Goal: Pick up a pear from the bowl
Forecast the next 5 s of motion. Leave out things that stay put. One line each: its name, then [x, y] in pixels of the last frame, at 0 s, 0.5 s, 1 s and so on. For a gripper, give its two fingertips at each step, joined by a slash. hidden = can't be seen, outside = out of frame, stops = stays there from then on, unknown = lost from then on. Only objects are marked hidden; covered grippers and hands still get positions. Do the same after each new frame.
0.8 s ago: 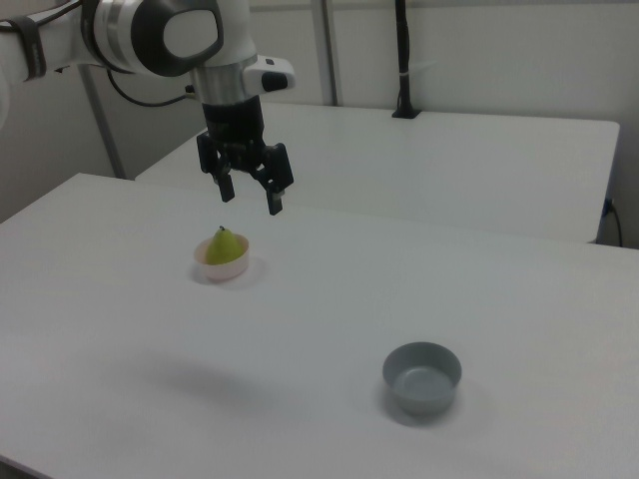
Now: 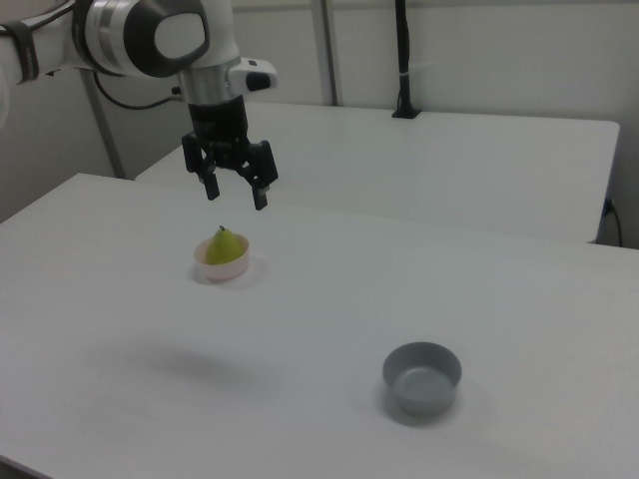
green pear: [225, 249] [225, 249] [225, 249] [225, 249] [225, 249] [224, 232] [247, 217] [287, 206] [300, 235] [307, 272] [307, 275]
gripper: [262, 208]/[218, 199] [242, 188]/[204, 180] [227, 216]/[193, 210] [233, 248]/[202, 244] [235, 257]/[209, 254] [234, 253]/[209, 250] [228, 196]/[203, 192] [296, 206]/[270, 200] [310, 253]/[285, 247] [314, 279]/[288, 274] [317, 281]/[288, 277]

